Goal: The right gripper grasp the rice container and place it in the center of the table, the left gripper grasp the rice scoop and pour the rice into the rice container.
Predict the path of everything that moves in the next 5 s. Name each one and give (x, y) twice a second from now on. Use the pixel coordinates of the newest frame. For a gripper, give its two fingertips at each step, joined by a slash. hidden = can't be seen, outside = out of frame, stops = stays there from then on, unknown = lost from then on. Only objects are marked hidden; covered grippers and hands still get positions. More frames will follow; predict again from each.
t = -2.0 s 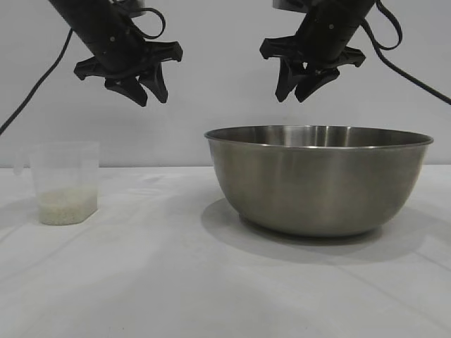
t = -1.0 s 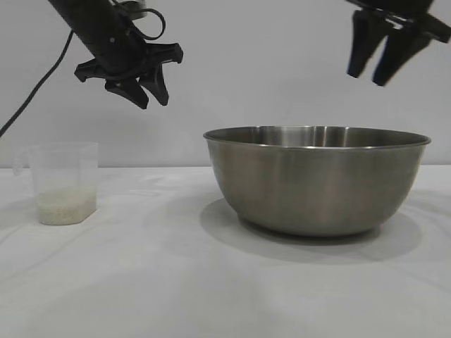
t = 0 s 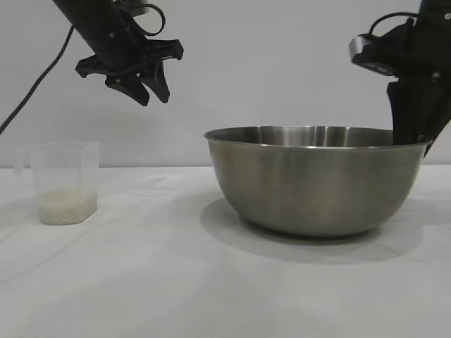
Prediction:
stainless steel bowl: (319, 180) (275, 192) (266, 192) stops
left gripper: (145, 105)/(166, 102) (140, 100)/(161, 97) (139, 98)/(159, 95) (139, 98)/(159, 95) (139, 91)/(159, 88) (139, 93)/(159, 90) (139, 93)/(159, 90) (137, 90)/(157, 87) (135, 87)/(155, 84) (129, 72)/(149, 70) (85, 40)/(107, 45)
right gripper: (405, 162)/(421, 159) (346, 168)/(356, 165) (323, 163)/(338, 161) (306, 127)/(348, 134) (348, 70)/(390, 74) outside outside outside outside outside outside

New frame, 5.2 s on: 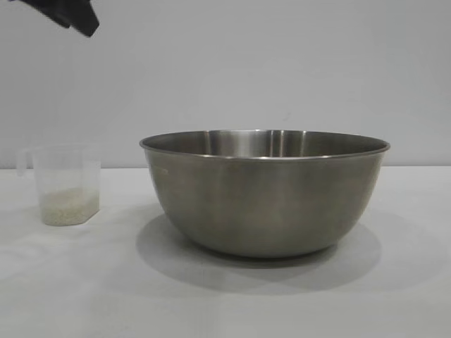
clear plastic measuring cup: (65, 183) (65, 183) (65, 183) (65, 183) (65, 183) (65, 183) (67, 183) (77, 182) (99, 144) (151, 64) (195, 58)
left gripper: (67, 27)/(91, 35) (24, 61)/(44, 91) (2, 54)/(13, 113) outside (2, 193)/(10, 173) (17, 195)/(29, 176) (34, 191)/(53, 175) (53, 174)/(80, 167) (85, 125)/(98, 135) (160, 27)/(150, 55) (229, 24)/(233, 13)

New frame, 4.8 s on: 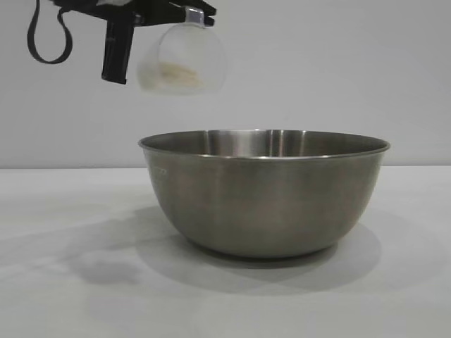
clear plastic measuring cup: (183, 58) (219, 58) (219, 56) (221, 29) (124, 61) (61, 146) (56, 183) (66, 189) stops
left gripper: (214, 23)/(216, 11) (259, 27)/(266, 15) (262, 24)/(270, 12) (194, 18)/(188, 28) (106, 46)/(128, 27) (47, 135)/(68, 118) (30, 174)/(46, 157) (14, 180)/(13, 154) outside outside outside

